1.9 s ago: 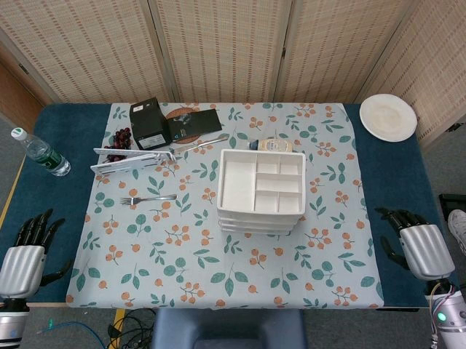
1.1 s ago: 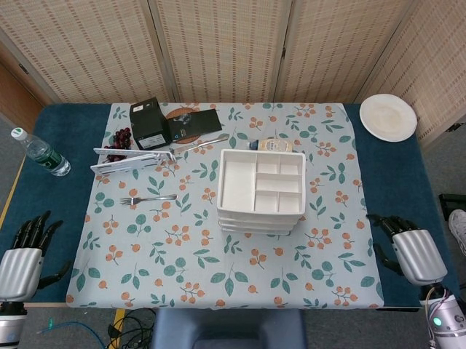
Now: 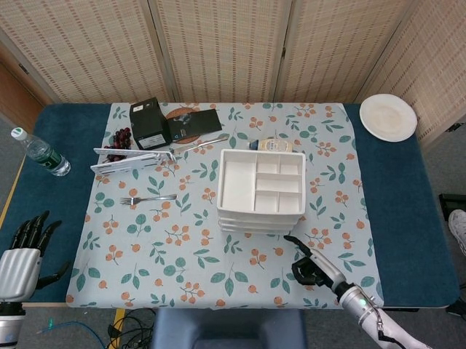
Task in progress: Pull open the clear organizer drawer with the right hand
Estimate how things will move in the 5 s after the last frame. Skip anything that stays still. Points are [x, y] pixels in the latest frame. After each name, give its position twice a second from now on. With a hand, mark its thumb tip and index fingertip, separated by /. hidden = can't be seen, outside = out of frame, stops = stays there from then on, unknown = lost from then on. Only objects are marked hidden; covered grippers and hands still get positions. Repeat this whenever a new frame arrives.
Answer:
left robot hand: [69, 264]/[60, 222] [64, 264]/[56, 222] [60, 263]/[52, 222] [60, 263]/[52, 222] [60, 263]/[52, 222] [60, 264]/[52, 223] [61, 265]/[53, 223] [63, 264]/[55, 223] [65, 263]/[57, 222] stops
right robot hand: [294, 267]/[285, 237] [272, 259]/[263, 231] [255, 253]/[247, 226] [253, 251]/[244, 225] [251, 250]/[242, 227] [251, 255]/[240, 233] [253, 259]/[241, 237] [259, 264]/[248, 240] [270, 270]/[256, 245] [285, 263]/[271, 236] [290, 256]/[275, 230]

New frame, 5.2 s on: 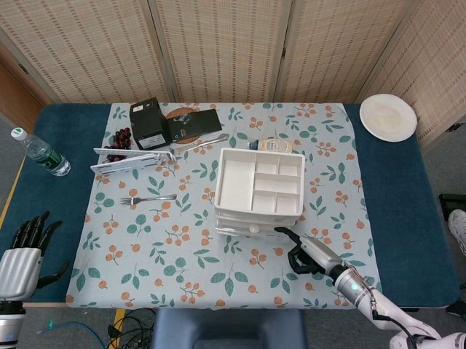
clear organizer drawer: [255, 217] [254, 219] [253, 228] [252, 236] [251, 241] [252, 244] stops
round white cap: [254, 228] [254, 230] [252, 242] [251, 251] [250, 256] [252, 258] stops
left robot hand: [68, 262]/[60, 222] [68, 263]/[60, 222] [68, 264]/[60, 223] [68, 264]/[60, 223] [68, 265]/[61, 223] [69, 265]/[61, 223] [69, 265]/[62, 223] [67, 264]/[60, 223] [64, 265]/[56, 224] [60, 267]/[52, 226] [59, 268]/[51, 226]
right robot hand: [290, 254]/[275, 229] [288, 256]/[272, 237] [288, 264]/[269, 250] [288, 273]/[269, 260] [288, 279]/[269, 266] [291, 281]/[271, 267] [294, 278]/[274, 262] [291, 268]/[270, 246] [270, 260]/[251, 246] [257, 259]/[240, 249] [256, 256]/[244, 247]

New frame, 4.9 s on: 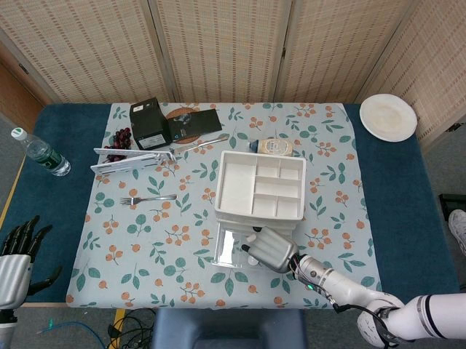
right robot hand: [256, 257]/[244, 248] [256, 253]/[245, 245] [251, 250]/[239, 241] [250, 248]/[237, 236] [256, 249]/[245, 239] [258, 252]/[247, 243] [259, 253]/[248, 240] [261, 256]/[244, 238] [263, 266]/[241, 240] [260, 261]/[239, 242] [255, 254]/[238, 243]

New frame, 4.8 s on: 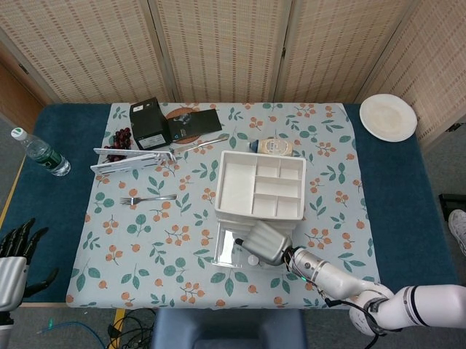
right robot hand: [255, 254]/[237, 242] [254, 254]/[239, 244] [253, 254]/[237, 248] [251, 254]/[234, 247] [245, 254]/[229, 247] [241, 252]/[224, 244] [246, 249]/[229, 239] [250, 250]/[234, 241] [251, 253]/[236, 247] [254, 255]/[240, 250] [255, 255]/[242, 251]

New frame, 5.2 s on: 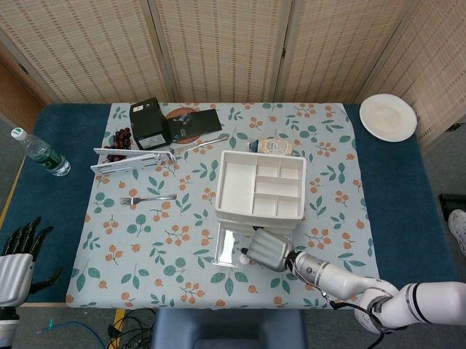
right robot hand: [255, 255]/[242, 251] [251, 255]/[239, 250] [251, 255]/[238, 250] [250, 255]/[239, 252] [251, 255]/[242, 252] [251, 256]/[244, 253] [251, 256]/[245, 253] [251, 254]/[244, 251] [258, 252]/[249, 246] [294, 252]/[284, 244] [314, 259]/[306, 249]

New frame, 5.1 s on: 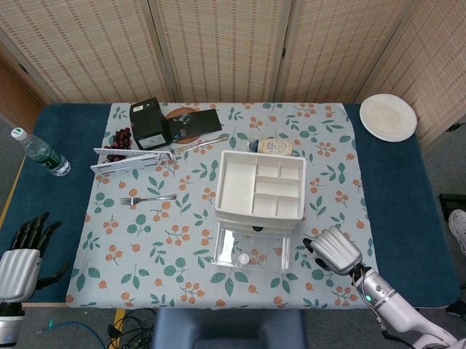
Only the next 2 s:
small white cylinder: hidden [305, 251] [311, 253] [321, 257] [321, 257]
right robot hand: [317, 260]/[310, 250] [308, 255]/[303, 246] [312, 250]/[305, 238] [340, 241]/[331, 221] [372, 239]/[364, 212]

